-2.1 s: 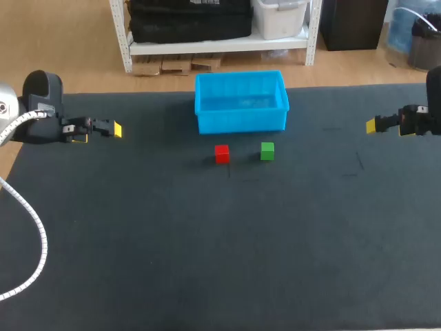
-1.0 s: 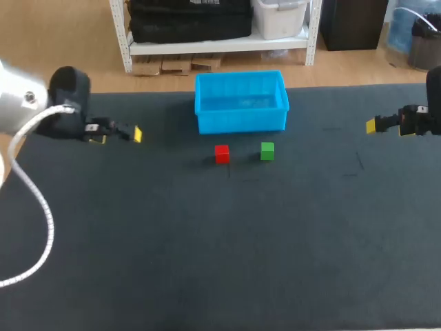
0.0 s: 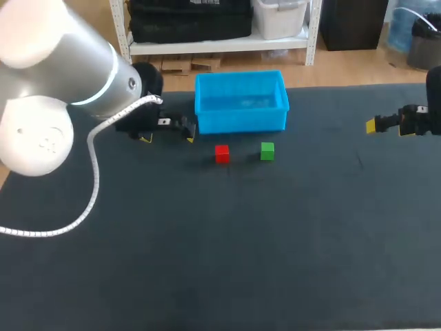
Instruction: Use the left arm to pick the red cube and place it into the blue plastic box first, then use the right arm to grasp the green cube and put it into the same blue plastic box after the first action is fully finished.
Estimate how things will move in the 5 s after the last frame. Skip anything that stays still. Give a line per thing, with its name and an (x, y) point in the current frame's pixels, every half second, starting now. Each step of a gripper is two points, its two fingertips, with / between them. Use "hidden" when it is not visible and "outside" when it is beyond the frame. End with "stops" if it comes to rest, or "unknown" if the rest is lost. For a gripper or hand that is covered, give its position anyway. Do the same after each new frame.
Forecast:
red cube: (222, 154) (222, 154) (222, 154) (222, 154) (222, 154) (222, 154) (222, 154) (222, 153) (221, 149) (216, 131) (211, 109)
left gripper: (193, 139)/(151, 140) (198, 143)/(155, 145) (220, 139)/(176, 142) (227, 143)/(185, 146) (236, 146)/(195, 152) (240, 152)/(201, 158) (242, 152)/(204, 159) (237, 152)/(207, 158) (228, 149)/(213, 152) (224, 130)/(208, 133) (220, 109)/(204, 112)

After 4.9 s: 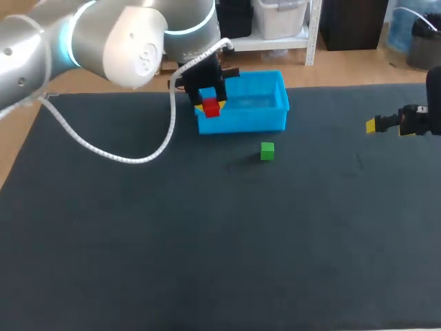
red cube: (211, 108) (212, 112) (219, 94) (223, 88) (224, 87) hidden hidden hidden hidden hidden hidden
left gripper: (220, 108)/(204, 111) (221, 112)/(205, 114) (228, 94)/(212, 97) (231, 88)/(215, 89) (231, 88)/(217, 89) (234, 86)/(213, 87) (240, 80)/(208, 81) (233, 81)/(195, 82) (205, 92)/(168, 94) (176, 110)/(140, 111) (151, 145)/(115, 145)

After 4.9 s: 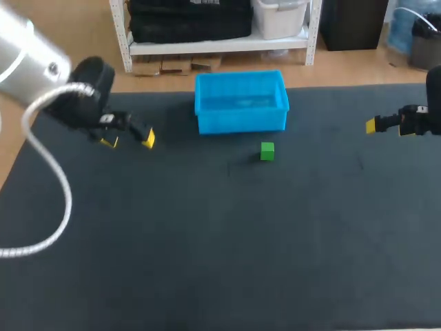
right gripper: (367, 128)/(400, 131) (367, 128)/(400, 131) (367, 128)/(400, 131) (365, 128)/(398, 130) (322, 115)/(361, 117) (302, 123)/(343, 122) (293, 126)/(333, 125) (265, 134)/(305, 134) (254, 144)/(291, 143) (252, 152)/(289, 149) (254, 153)/(286, 150)

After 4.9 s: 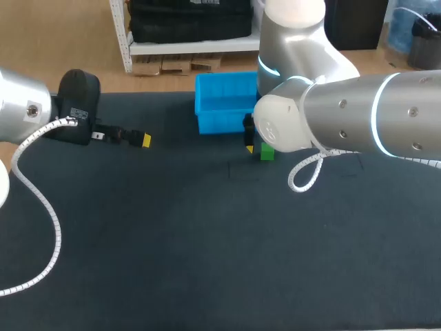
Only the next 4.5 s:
green cube: (267, 151) (269, 150) (267, 137) (269, 113) (272, 91) (274, 81) hidden hidden (262, 104) hidden
right gripper: (252, 153)/(288, 150) (263, 152)/(276, 151) (260, 138)/(275, 137) (262, 115)/(277, 114) (264, 93)/(280, 91) (265, 82)/(281, 78) (262, 77)/(277, 75) (260, 88)/(275, 85) (252, 94)/(284, 92) (246, 88)/(280, 86)

